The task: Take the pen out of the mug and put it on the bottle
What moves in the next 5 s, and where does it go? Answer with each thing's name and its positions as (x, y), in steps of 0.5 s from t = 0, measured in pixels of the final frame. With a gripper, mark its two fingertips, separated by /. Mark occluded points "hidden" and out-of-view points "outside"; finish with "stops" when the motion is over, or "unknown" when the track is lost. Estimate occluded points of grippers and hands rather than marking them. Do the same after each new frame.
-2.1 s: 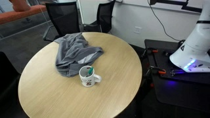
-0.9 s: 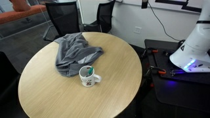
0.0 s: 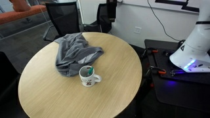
gripper: (111, 4)/(111, 21) (104, 19)/(109, 35) (101, 27)/(108, 42) (100, 28)/(106, 43) (90, 34)/(96, 49) (82, 43)/(86, 58) (84, 49)/(88, 63) (87, 55)/(92, 68) (91, 61)/(95, 71) (91, 66)/(93, 71) (89, 66)/(91, 71)

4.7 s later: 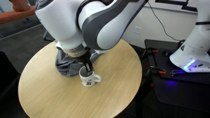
marker with green cap: (88, 74) (88, 74) (88, 74) (88, 74) (88, 74) (87, 74) (87, 71) (88, 60) (97, 50) (107, 49) (112, 50)
gripper: (90, 66)/(92, 71) (89, 66)/(91, 71) (88, 67)/(90, 71) (88, 69)/(90, 73) (89, 69)/(90, 73) (88, 70)/(88, 72) (87, 69)/(87, 71) (88, 57)/(89, 60) (96, 46)/(97, 49) (109, 46)/(109, 48) (114, 47)/(114, 49)

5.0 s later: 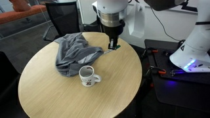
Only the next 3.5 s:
marker with green cap: (112, 50) (111, 49) (107, 52) (108, 58) (108, 64) (108, 68) stops
gripper: (114, 47)/(114, 49) (113, 46)/(113, 48) (111, 51)/(110, 53) (112, 58)/(110, 60) (113, 63)/(112, 64) (113, 64)/(110, 67) (113, 61)/(106, 69) (113, 53)/(103, 62)

